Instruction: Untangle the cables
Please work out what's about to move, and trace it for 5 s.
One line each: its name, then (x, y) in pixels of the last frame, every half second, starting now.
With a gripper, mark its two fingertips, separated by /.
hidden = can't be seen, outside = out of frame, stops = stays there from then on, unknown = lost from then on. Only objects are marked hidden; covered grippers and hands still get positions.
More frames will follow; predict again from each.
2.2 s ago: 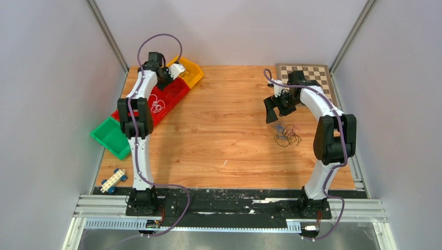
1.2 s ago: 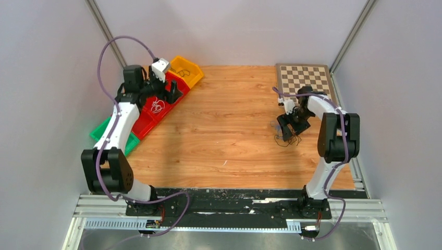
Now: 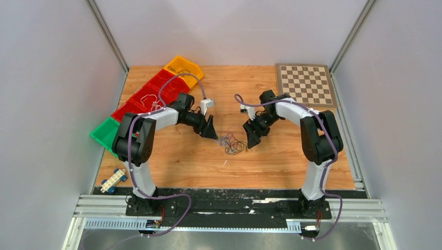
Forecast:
black cable: (235, 146) (235, 145) (237, 139) (237, 131) (239, 128) (263, 135) (263, 135) (263, 135) stops
blue cable: (226, 142) (226, 142) (204, 125) (172, 103) (150, 90) (137, 89) (136, 111) (131, 116) (132, 123) stops
thin red cable: (231, 142) (231, 142) (219, 129) (198, 111) (185, 103) (202, 123) stops
robot's left gripper: (212, 134)/(218, 138) (221, 143)/(224, 146) (197, 131)/(197, 131) (144, 92)/(144, 92) (123, 81)/(123, 81) (120, 79)/(120, 79) (128, 107)/(128, 107) (125, 112)/(125, 112) (142, 105)/(155, 110) (193, 123)/(204, 131) (195, 127)/(195, 127)
robot's right gripper: (248, 148)/(254, 140) (240, 147)/(244, 143) (257, 146)/(257, 145) (260, 145)/(260, 144) (268, 143)/(268, 142) (278, 140)/(278, 140) (277, 140)/(278, 140) (277, 140)/(277, 140) (272, 141)/(273, 141) stops

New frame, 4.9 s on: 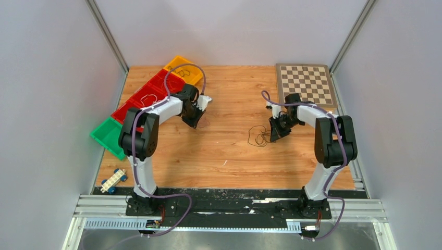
black cable: (260, 136) (259, 136) (258, 136) (258, 136) (257, 136) (256, 136) (254, 133) (247, 128) (221, 127) (218, 127) (203, 100)
thin red cable: (202, 123) (202, 123) (202, 123) (201, 123) (183, 120) (119, 121) (111, 134) (117, 140) hidden (117, 140) hidden
robot's left gripper: (196, 128)/(196, 128) (167, 102)/(171, 103) (195, 117)/(207, 125) (197, 125)/(207, 132) (180, 112)/(180, 112) (117, 114)/(117, 114) (100, 136)/(100, 136) (111, 114)/(130, 116) (192, 106)/(199, 120) (214, 120)/(215, 122) (203, 90)/(203, 90)
robot's right gripper: (270, 141)/(271, 141) (269, 141)/(269, 140) (268, 141)/(268, 141) (267, 141)/(268, 140) (267, 141)/(267, 140) (266, 141)/(267, 140) (266, 135)/(266, 135) (256, 130)/(257, 130) (226, 120)/(226, 120) (217, 115)/(217, 114) (229, 111)/(235, 101)

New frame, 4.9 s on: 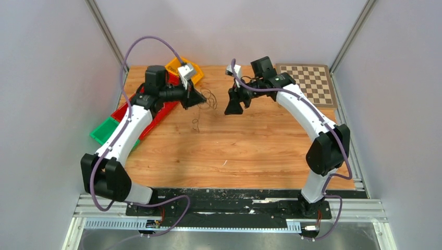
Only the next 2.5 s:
black cable: (205, 106) (191, 56) (179, 50) (183, 68) (184, 73) (184, 73)
robot's left gripper: (206, 100)/(206, 100) (185, 47)/(185, 47) (178, 45)/(178, 45) (177, 60)/(181, 62) (167, 44)/(182, 51) (162, 65)/(178, 69)
robot's right gripper: (225, 113)/(229, 104) (240, 111)/(249, 100) (243, 110)/(254, 99) (243, 110)/(254, 100) (243, 109)/(253, 99) (247, 93)/(260, 85)

